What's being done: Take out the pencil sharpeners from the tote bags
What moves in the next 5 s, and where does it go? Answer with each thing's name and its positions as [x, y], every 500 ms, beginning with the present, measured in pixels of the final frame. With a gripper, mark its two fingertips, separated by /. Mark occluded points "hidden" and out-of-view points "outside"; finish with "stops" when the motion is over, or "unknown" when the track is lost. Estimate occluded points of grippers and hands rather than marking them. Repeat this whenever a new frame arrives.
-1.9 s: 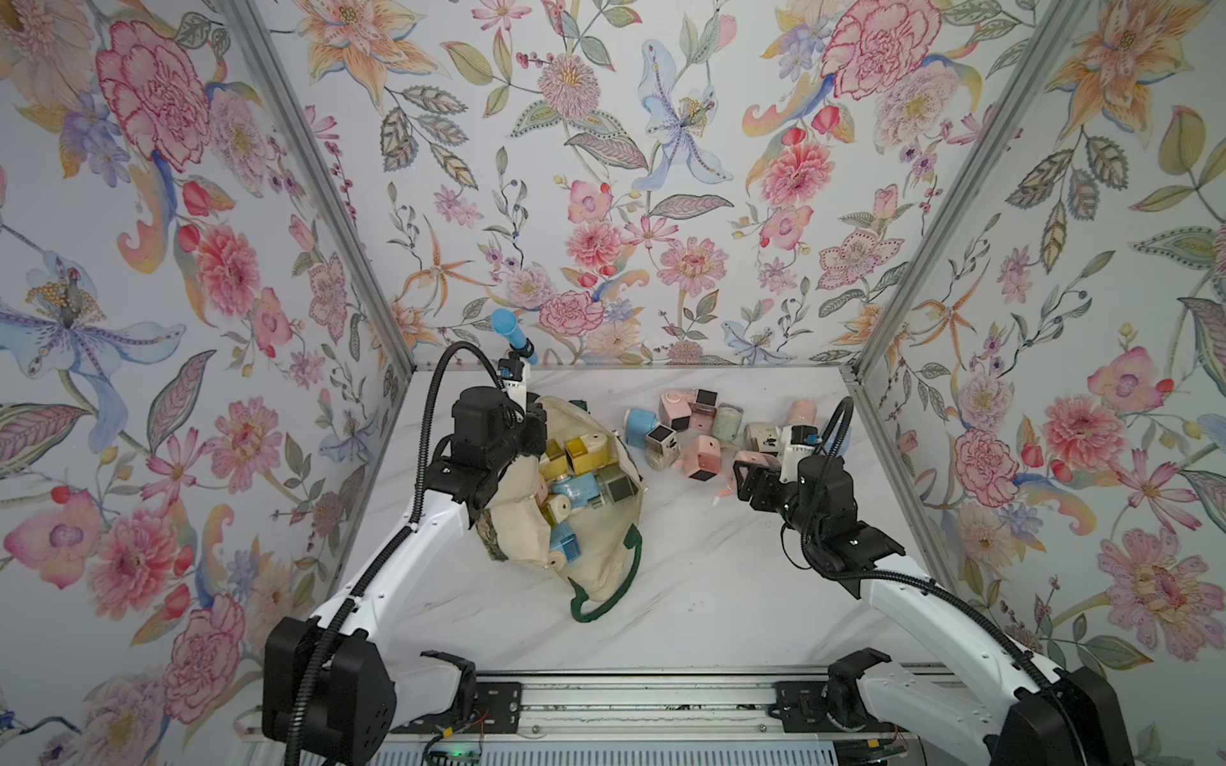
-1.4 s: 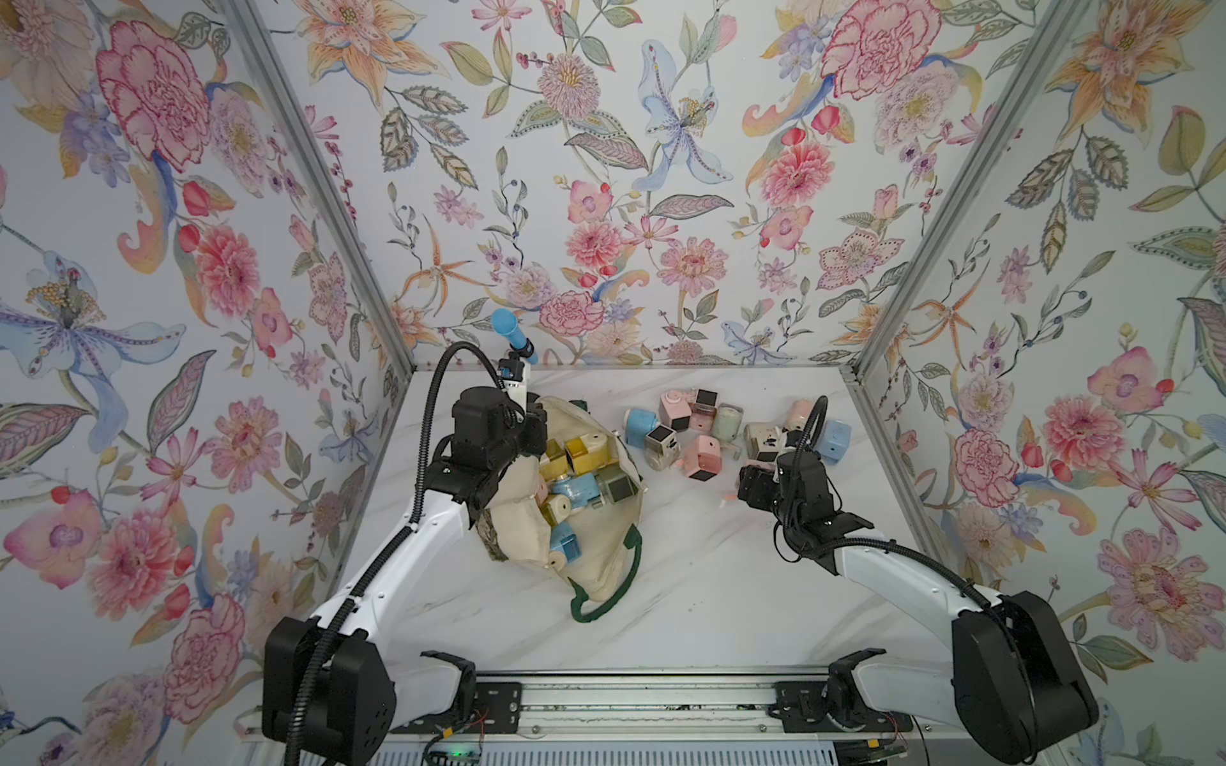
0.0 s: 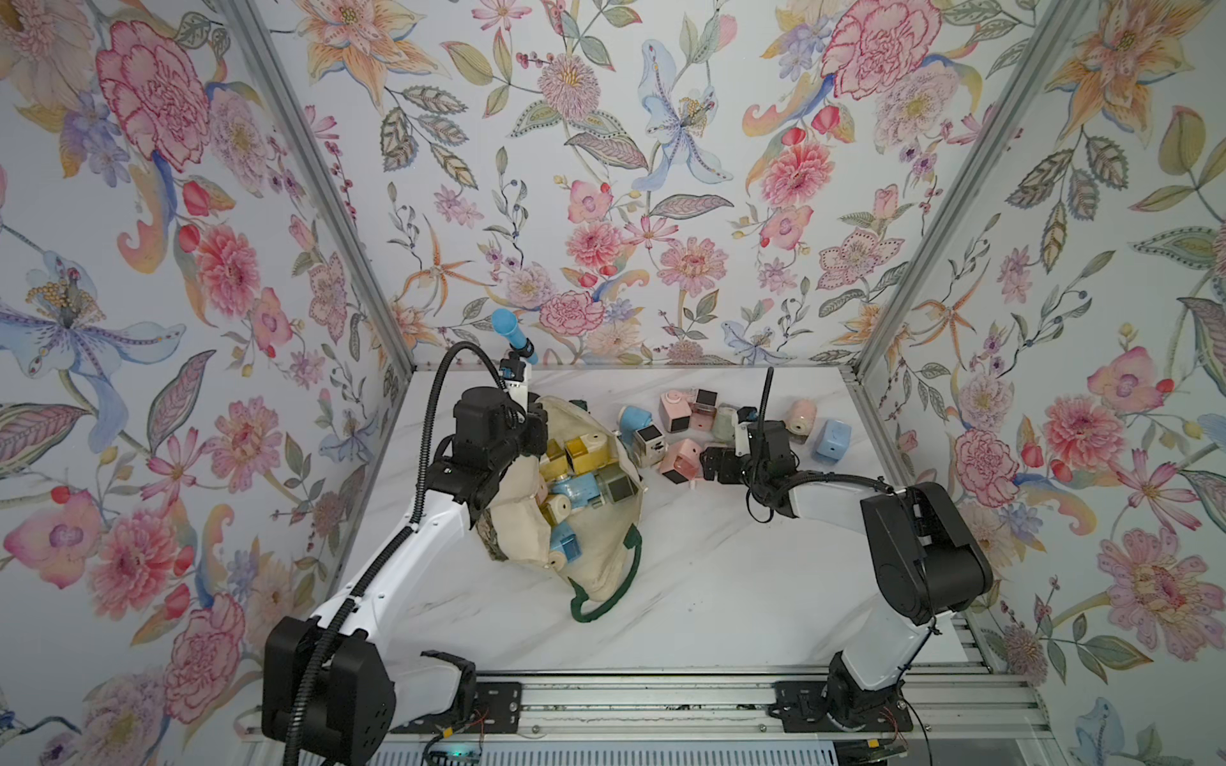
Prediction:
blue pencil sharpener: [565, 544] [565, 544] [565, 544] [565, 544] hidden hidden hidden [546, 548] [537, 546] [547, 544] [547, 544]
robot's left gripper: [541, 407]/[541, 407] [541, 406]/[541, 407] [541, 406]/[541, 407] [541, 406]/[541, 406] [554, 412]/[554, 412] [549, 432]/[549, 432] [552, 440]/[553, 440] stops
robot's right gripper: [700, 457]/[738, 457] [694, 440]/[735, 439] [611, 505]/[636, 474] [559, 521]/[577, 498] [520, 541]/[541, 510] [534, 558]/[562, 519] [540, 559]/[573, 526] [530, 569]/[565, 543] [521, 562]/[561, 535] [543, 560]/[580, 530] [535, 555]/[573, 527]

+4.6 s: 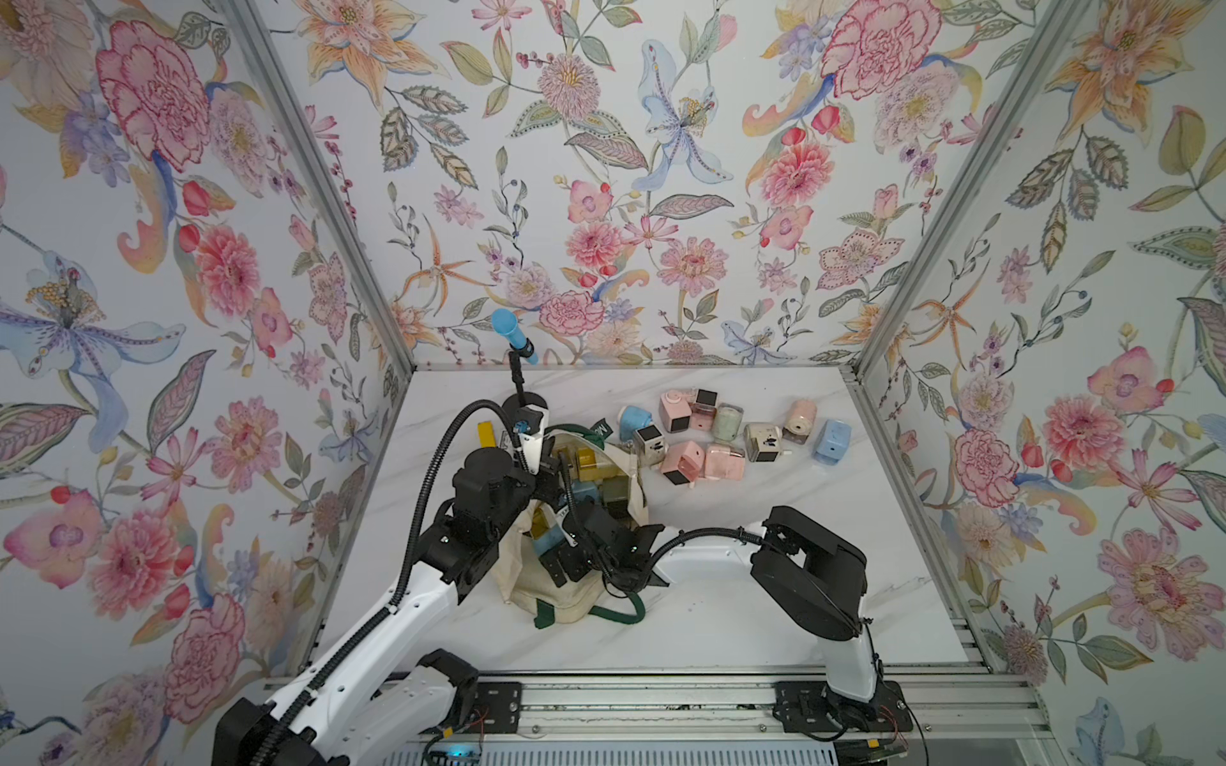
blue pencil sharpener: [550, 544] [546, 544] [549, 549] [555, 562] [592, 570] [648, 552] [737, 507] hidden hidden [749, 488] [749, 488]
robot's right gripper: [541, 559]/[579, 530] [536, 554]/[571, 529] [541, 568]/[570, 536] [542, 584]/[567, 546] [572, 601]/[590, 554] [626, 554]/[651, 511] [748, 465]/[782, 476] [754, 474]/[778, 497] [749, 458]/[775, 482] [738, 457]/[771, 479] [730, 436]/[772, 445]

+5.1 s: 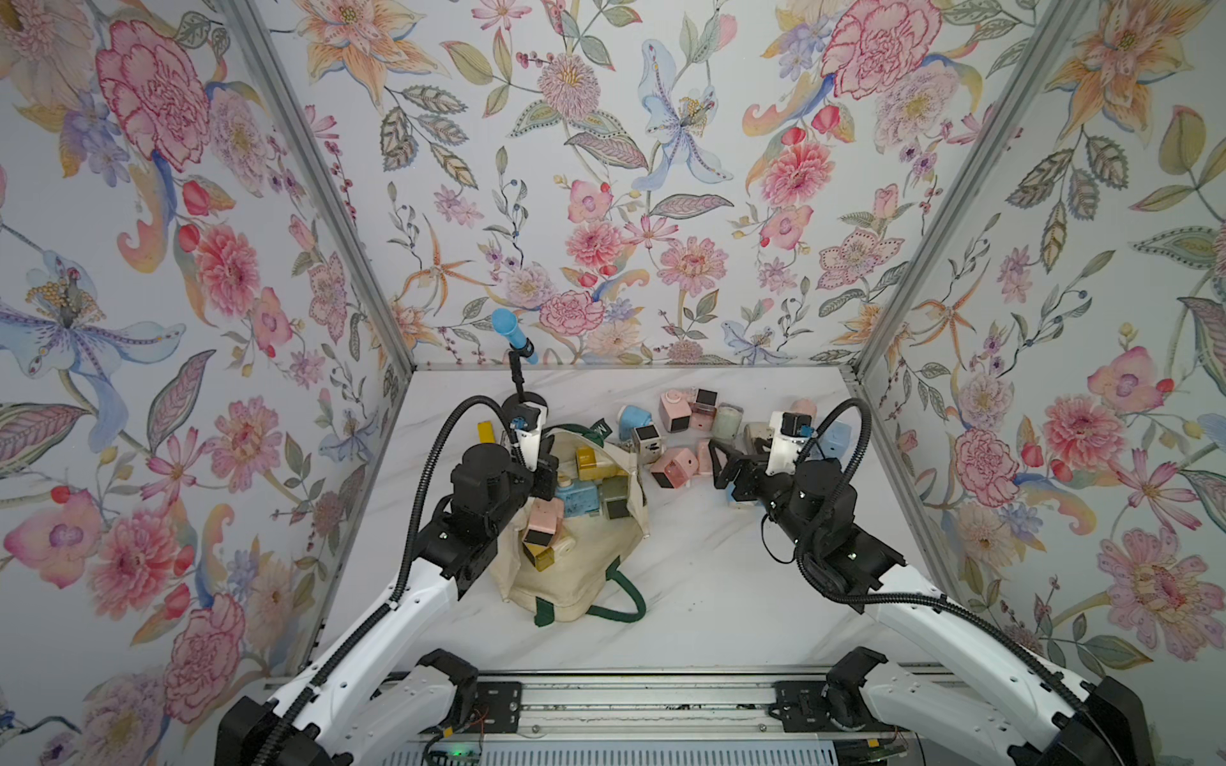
pink pencil sharpener: [544, 521] [544, 521] [544, 521] [544, 521] [546, 521] [553, 522] [561, 524] [568, 525] [573, 525] hidden hidden
robot's right gripper: [712, 442]/[754, 443] [578, 560]/[609, 506] [546, 560]/[581, 515] [534, 552]/[573, 526] [519, 532]/[562, 516] [546, 522]/[589, 508] [549, 518]/[593, 503] [561, 533]/[604, 515] [573, 533]/[608, 511] [571, 535]/[599, 515] [558, 558]/[582, 534]

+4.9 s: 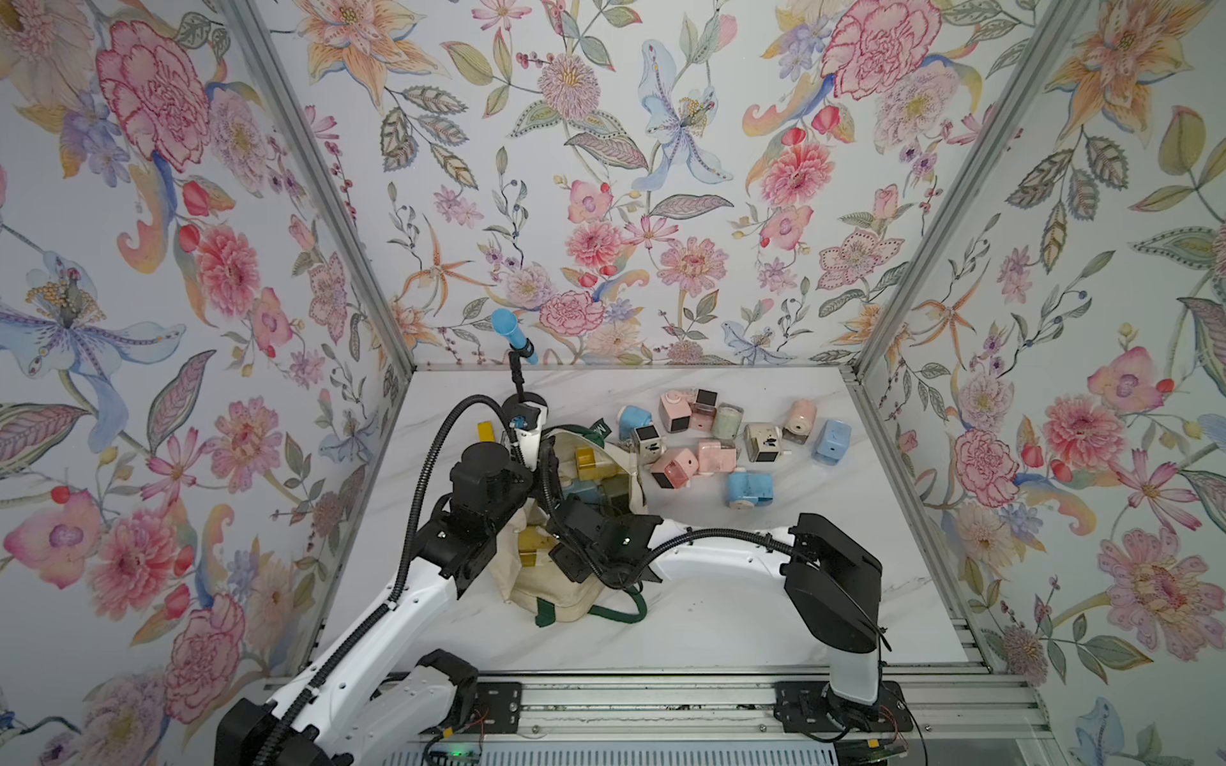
pink pencil sharpener: hidden hidden hidden hidden [564, 544] [565, 559] [633, 532] [750, 470] [794, 468] hidden hidden
robot's right gripper: [558, 553]/[582, 529] [553, 563]/[588, 529] [555, 554]/[587, 528] [575, 542]/[597, 527] [562, 566]/[581, 545] [556, 582]/[570, 555] [608, 573]/[620, 543] [724, 470]/[749, 467] [782, 474]/[808, 482] [784, 489]/[809, 498] [779, 466]/[802, 476]

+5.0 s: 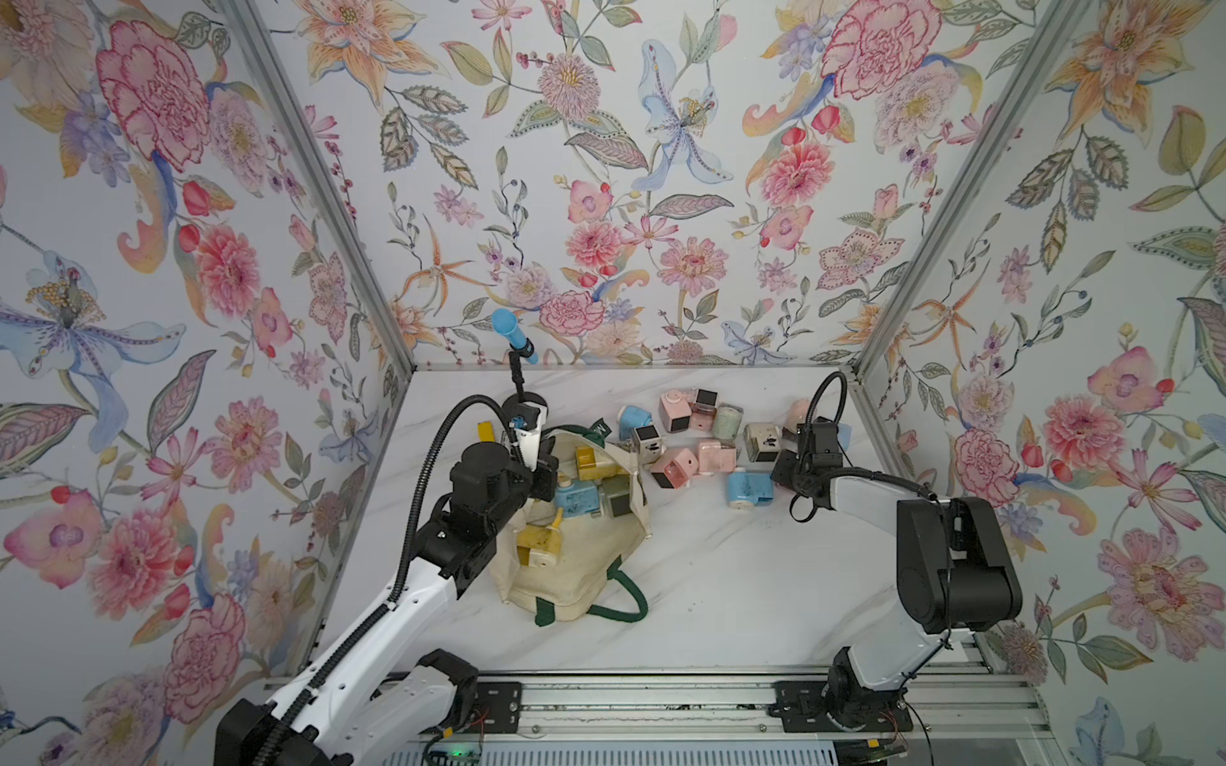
robot's right gripper: [779, 466]/[802, 476] [773, 466]/[801, 480] [772, 447]/[806, 462] [680, 466]/[716, 454] [592, 553]/[618, 518] [552, 576]/[580, 533] [566, 589]/[596, 533] [549, 601]/[566, 553] [536, 578]/[561, 542] [535, 566]/[563, 532] [531, 563]/[554, 534]

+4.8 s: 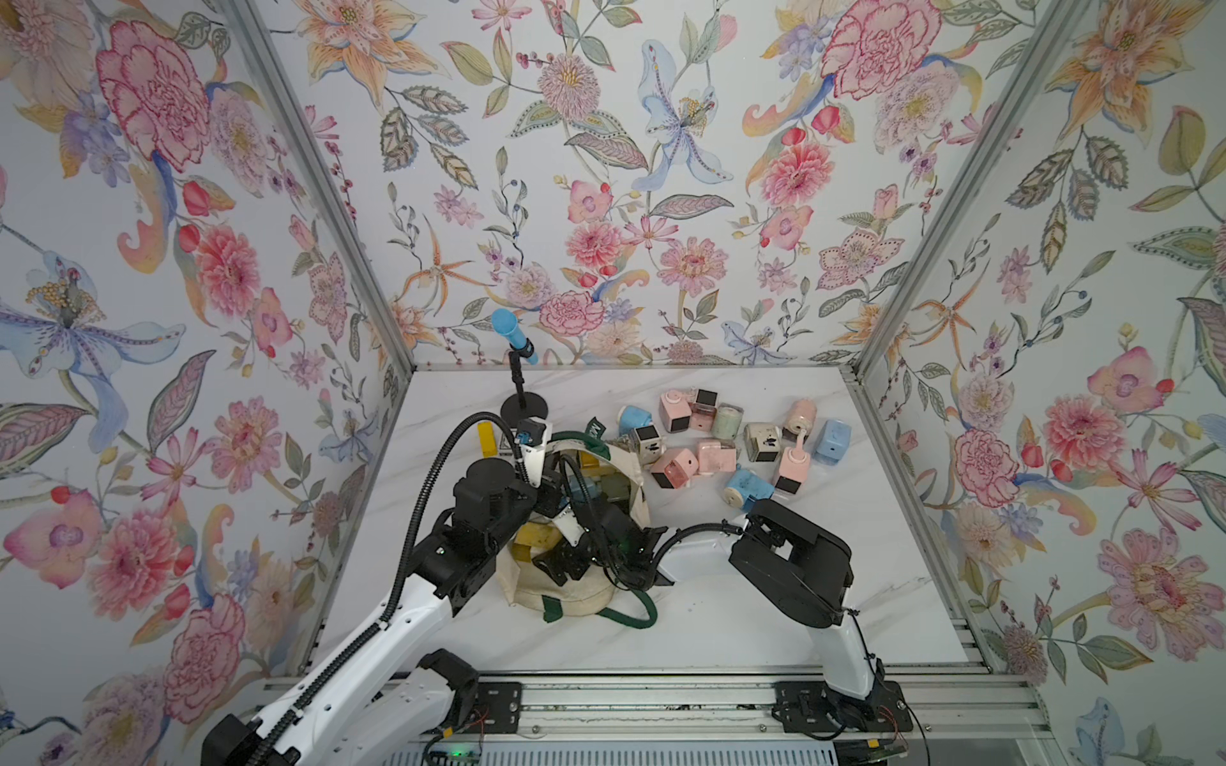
yellow pencil sharpener: [536, 544] [538, 551] [538, 553] [541, 562] [548, 576] [576, 581] [656, 512] [782, 472] [814, 486] hidden hidden
robot's right gripper: [533, 561]/[561, 530] [523, 575]/[543, 544] [521, 576]/[542, 545] [535, 583]/[555, 551] [549, 600]/[569, 561] [576, 610]/[594, 563] [644, 532]/[673, 496] [766, 482]/[803, 491] [800, 493]/[836, 515] [815, 500]/[849, 524] [810, 499]/[841, 524]

